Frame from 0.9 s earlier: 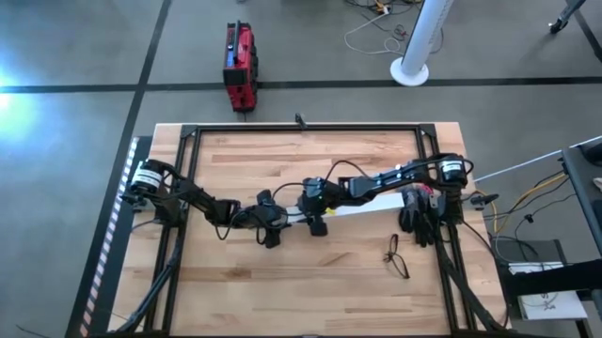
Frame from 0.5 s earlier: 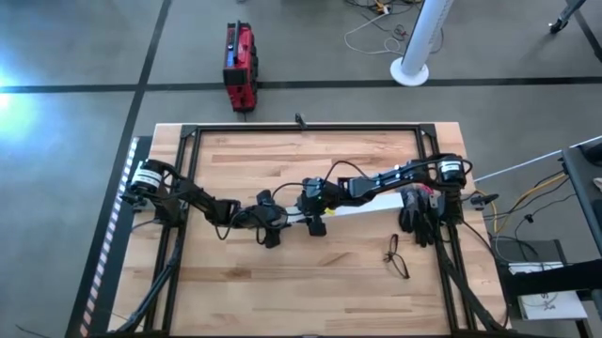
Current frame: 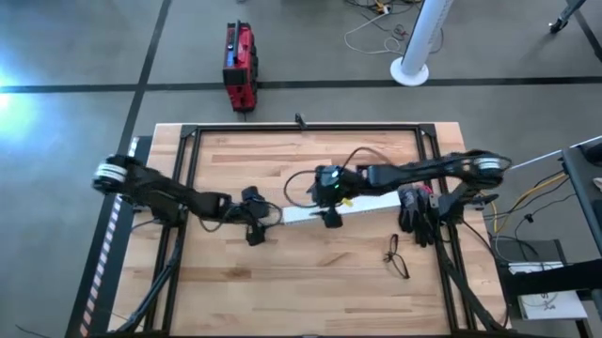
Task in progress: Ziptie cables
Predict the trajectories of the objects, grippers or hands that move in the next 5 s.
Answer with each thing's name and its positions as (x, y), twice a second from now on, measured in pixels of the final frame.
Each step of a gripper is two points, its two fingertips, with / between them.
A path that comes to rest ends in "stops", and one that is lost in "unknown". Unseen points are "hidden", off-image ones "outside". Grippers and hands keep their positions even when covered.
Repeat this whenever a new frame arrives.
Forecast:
white power supply with wires: (341, 207) (341, 207) (327, 192) (321, 183) stops
left gripper: (277, 224)/(275, 207) (264, 206)/(262, 192) (267, 210)/(266, 199) (260, 209)/(261, 200) (251, 205)/(251, 198) (230, 197)/(231, 192) (237, 203)/(238, 197) (242, 207)/(243, 201) (245, 210)/(245, 203) stops
right gripper: (309, 214)/(308, 207) (343, 211)/(343, 207) (326, 207)/(326, 203) (334, 209)/(334, 205) (357, 205)/(357, 203) (372, 189)/(372, 187) (386, 189)/(386, 187) (386, 197)/(386, 195) (382, 202)/(382, 200) (382, 207)/(382, 204) (383, 211)/(383, 209)

